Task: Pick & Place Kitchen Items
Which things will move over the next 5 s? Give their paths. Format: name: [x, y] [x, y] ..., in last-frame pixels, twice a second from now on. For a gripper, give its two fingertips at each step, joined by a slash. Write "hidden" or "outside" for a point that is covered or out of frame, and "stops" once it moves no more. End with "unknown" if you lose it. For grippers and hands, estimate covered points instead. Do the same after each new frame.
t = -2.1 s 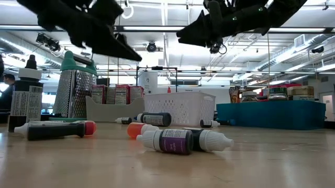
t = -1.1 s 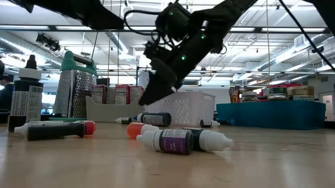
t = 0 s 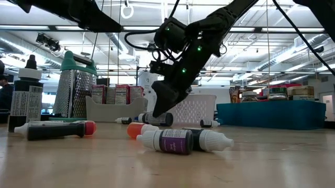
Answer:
blue-tipped dropper bottle: [155, 119] [156, 119] [166, 97] [177, 69] [186, 44] [185, 28] [184, 13] [180, 27] [176, 41] [172, 87] [169, 104]
robot's left gripper: [121, 30]/[121, 27] [121, 30]/[121, 27] [121, 30]/[121, 27] [127, 28]/[124, 21] [146, 36]/[146, 31] [173, 13]/[175, 3] [180, 1]/outside [180, 4]/outside [171, 32]/[175, 29] [170, 78]/[174, 77] [165, 91]/[169, 91]
robot's right gripper: [154, 115]/[161, 112] [158, 121]/[164, 117] [159, 120]/[162, 117] [165, 65]/[168, 64] [190, 47]/[192, 47] [190, 14]/[189, 19] [190, 17]/[188, 21] [190, 17]/[188, 21] [189, 38]/[194, 41] [194, 51]/[201, 51] [194, 52]/[201, 52]

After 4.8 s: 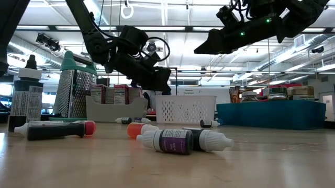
teal bin of groceries: [271, 114] [271, 114] [271, 114] [271, 114] [271, 114] [260, 114] [256, 114] stops
small dark bottle with blue cap: [226, 122] [226, 122] [226, 122] [226, 122] [226, 122] [219, 122] stops
robot's left gripper: [164, 91]/[169, 91] [164, 91]/[170, 91] [163, 87]/[169, 88] [159, 50]/[165, 50] [156, 43]/[162, 42] [155, 44]/[160, 44] stops
robot's right gripper: [194, 52]/[201, 52] [193, 51]/[201, 51] [192, 56]/[198, 59] [213, 82]/[218, 86] [251, 106]/[257, 107] [261, 111]/[268, 107] [231, 102]/[239, 100] [216, 108]/[224, 107] [217, 115]/[226, 116] [217, 121]/[227, 120] [209, 125]/[220, 124]

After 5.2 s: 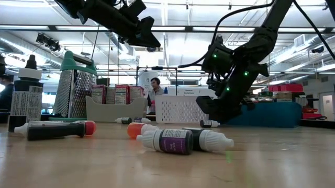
blue-tipped dropper bottle: [166, 104] [164, 105] [161, 105] stops
white perforated basket: [184, 110] [181, 110] [178, 110] [175, 110] stops
small dark bottle with blue cap: [217, 122] [208, 107] [198, 93] [188, 79] hidden hidden hidden hidden hidden hidden hidden
large black-tipped dropper bottle: [27, 96] [27, 96] [27, 96] [27, 96] [27, 96] [27, 96] [26, 96] [23, 96] [23, 96] [32, 95] [79, 95]
robot's left gripper: [154, 46]/[160, 45] [155, 46]/[160, 45] [157, 45]/[162, 44] [161, 44]/[165, 42] [143, 34]/[145, 33] [113, 40]/[105, 32] [68, 59]/[51, 45] [53, 80]/[35, 71] [44, 83]/[23, 74] [40, 88]/[27, 82] [134, 50]/[136, 47]
robot's right gripper: [210, 125]/[219, 124] [214, 129]/[218, 128] [227, 90]/[230, 90] [186, 80]/[190, 82] [189, 95]/[195, 95] [181, 87]/[189, 88] [176, 75]/[183, 77] [176, 74]/[182, 75] [175, 73]/[182, 75] stops

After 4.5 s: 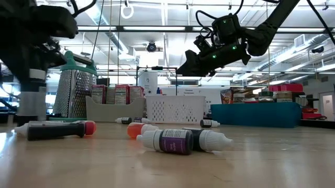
large black-tipped dropper bottle: [32, 95] [79, 95] [126, 95] [154, 96] [152, 98] [151, 99] hidden hidden hidden hidden hidden
robot's left gripper: [40, 88]/[27, 82] [134, 50]/[136, 47] [152, 72]/[155, 70] [145, 87]/[149, 87] [148, 85]/[151, 84] [148, 85]/[151, 84] [146, 86]/[149, 86] [144, 86]/[148, 86] [145, 82]/[149, 82] [137, 35]/[142, 33] [135, 29]/[139, 28]
robot's right gripper: [175, 73]/[182, 75] [174, 71]/[180, 73] [175, 74]/[180, 76] [175, 75]/[181, 77] [174, 75]/[179, 78] [165, 79]/[167, 81] [163, 83]/[165, 84] [164, 83]/[165, 85] [176, 92]/[179, 91] [185, 85]/[185, 84] [189, 110]/[186, 107]

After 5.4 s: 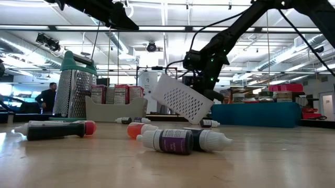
white perforated basket: [182, 99] [180, 99] [181, 108] stops
large black-tipped dropper bottle: [189, 84] [189, 84] [186, 90] [191, 87] [197, 82] [202, 98] [195, 104] [192, 104] stops
robot's left gripper: [134, 29]/[139, 29] [133, 31]/[138, 31] [132, 34]/[137, 34] [133, 35]/[137, 33] [131, 39]/[135, 38] [131, 39]/[135, 38] [131, 39]/[135, 38] [131, 39]/[135, 38] [135, 38]/[137, 34] [134, 43]/[135, 38] [136, 39]/[138, 34]
robot's right gripper: [197, 119]/[193, 117] [193, 117]/[190, 115] [197, 102]/[194, 100] [202, 84]/[198, 80] [203, 74]/[198, 71] [209, 91]/[202, 88] [200, 98]/[190, 91] [198, 95]/[190, 85] [196, 82]/[193, 74] [207, 100]/[202, 97] [206, 126]/[203, 121]

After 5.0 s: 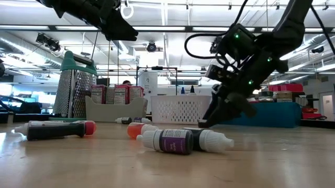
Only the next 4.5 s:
small black bottle with white cap: [207, 124] [203, 116] hidden hidden hidden hidden hidden hidden hidden hidden
small dark green bottle with white cap: [124, 121] [124, 121] [124, 121] [124, 121] [124, 121] [124, 121] [124, 121] [123, 121] [123, 121] [148, 97]
robot's left gripper: [136, 39]/[138, 34] [136, 39]/[138, 35] [135, 41]/[136, 37] [134, 44]/[135, 40] [134, 44]/[135, 40] [130, 73]/[129, 69] [124, 104]/[124, 107] [125, 119]/[124, 123] [124, 120]/[124, 121] [145, 104]/[146, 105]
robot's right gripper: [206, 126]/[203, 121] [202, 127]/[201, 125] [178, 74]/[180, 71] [185, 87]/[188, 87] [181, 83]/[187, 82] [173, 57]/[178, 57] stops

